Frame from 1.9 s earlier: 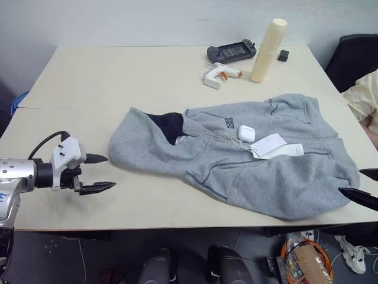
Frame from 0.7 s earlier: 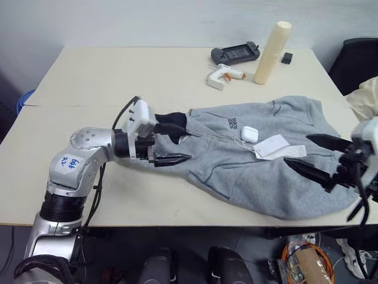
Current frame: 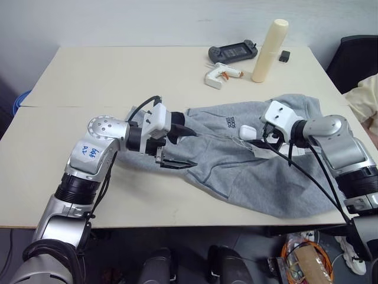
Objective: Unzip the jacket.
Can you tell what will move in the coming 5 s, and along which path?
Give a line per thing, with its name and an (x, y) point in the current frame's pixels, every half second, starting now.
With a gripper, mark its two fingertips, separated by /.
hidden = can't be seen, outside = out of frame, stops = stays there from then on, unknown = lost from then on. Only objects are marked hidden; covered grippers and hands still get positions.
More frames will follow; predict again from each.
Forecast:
gray hooded jacket: (246, 154) (246, 154) (246, 154) (246, 154) (246, 154) (246, 154) (246, 154) (246, 155) (250, 162) (254, 169) (253, 172)
white earbuds case: (247, 134) (246, 132) (266, 128) hidden (370, 169) (363, 172) (361, 173) stops
white paper tags: (275, 147) (275, 147) (276, 147) (278, 146) (279, 146) (279, 146) (279, 146) (279, 148) (279, 158) (279, 168) (276, 171)
left gripper: (198, 134)/(198, 164) (197, 131)/(198, 162) (209, 132)/(209, 164) (224, 146)/(222, 181) (221, 148)/(220, 181) (204, 159)/(198, 188) (208, 157)/(199, 183) (203, 159)/(196, 183) (196, 162)/(190, 180) (188, 165)/(184, 176) (185, 168)/(180, 180)
right gripper: (260, 123)/(245, 141) (247, 123)/(237, 139) (269, 123)/(256, 136) outside (374, 164)/(371, 172) (352, 175)/(341, 201) (338, 183)/(334, 214) (330, 183)/(326, 208) (326, 206)/(324, 223) (322, 228)/(323, 237) (320, 234)/(322, 240)

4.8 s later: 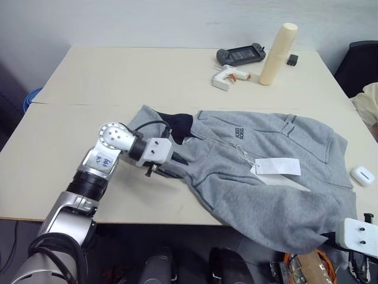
gray hooded jacket: (255, 172) (250, 173) (245, 175) (239, 181) (237, 186) (234, 186) stops
white paper tags: (279, 171) (272, 172) (265, 173) (262, 182) (263, 188) (263, 190) (265, 187) (270, 179) (275, 171) hidden hidden
left gripper: (188, 164)/(183, 177) (180, 172)/(176, 183) (172, 180)/(169, 189) (167, 194)/(163, 203) (171, 186)/(163, 203) (183, 164)/(174, 192) (208, 158)/(198, 185) (212, 158)/(204, 184) (215, 158)/(210, 183) stops
right gripper: (320, 234)/(322, 241) (320, 233)/(322, 240) (320, 232)/(321, 238) (319, 238)/(321, 248) (306, 224)/(303, 248) (277, 188)/(266, 222) (256, 174)/(246, 198) (260, 171)/(253, 185) (263, 167)/(260, 173) outside outside

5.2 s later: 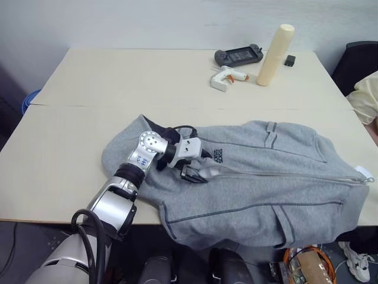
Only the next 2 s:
left gripper: (213, 157)/(209, 182) (213, 158)/(209, 182) (212, 158)/(209, 182) (198, 148)/(195, 173) (185, 144)/(182, 170)

